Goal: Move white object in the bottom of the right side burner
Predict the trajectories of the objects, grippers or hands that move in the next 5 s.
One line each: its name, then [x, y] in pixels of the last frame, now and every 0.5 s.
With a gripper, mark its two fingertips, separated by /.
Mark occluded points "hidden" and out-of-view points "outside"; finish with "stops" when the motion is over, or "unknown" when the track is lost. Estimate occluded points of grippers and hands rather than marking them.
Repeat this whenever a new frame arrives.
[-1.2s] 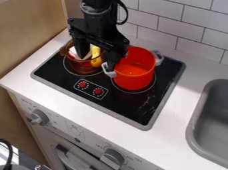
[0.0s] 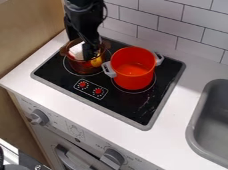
white and red toy sushi: [81, 52] [81, 53] [81, 53] [80, 53] [81, 56] [84, 63] [87, 62] [84, 56] [82, 49] [112, 56] [139, 79]
transparent amber pot: [85, 56] [85, 56] [85, 57] [85, 57] [86, 59] [88, 64] [92, 65] [94, 65] stops
yellow-handled toy knife: [96, 51] [96, 52] [95, 53] [96, 54] [97, 56] [100, 60] [101, 62] [99, 62] [98, 62] stops
orange pot with gray handles: [133, 68] [133, 68] [133, 68] [133, 68] [134, 68] [135, 69] [137, 70] [138, 70] stops
black robot gripper: [73, 47]/[88, 60] [74, 51]/[85, 64] [76, 51]/[88, 63] [77, 51]/[89, 62] [76, 54]/[89, 65] [77, 61]/[93, 72] [80, 60]/[99, 71] [78, 54]/[96, 64] [77, 48]/[93, 56] [104, 54]/[124, 62] [128, 69]/[155, 79]

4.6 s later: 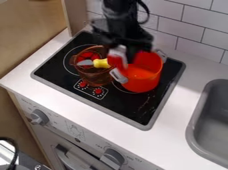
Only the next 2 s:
white and red toy sushi: [118, 57] [140, 82] [141, 95] [142, 100] [143, 100]
black robot gripper: [109, 55]/[130, 63] [126, 68]/[154, 79] [117, 65]/[145, 77] [105, 63]/[133, 76] [89, 56]/[116, 72]

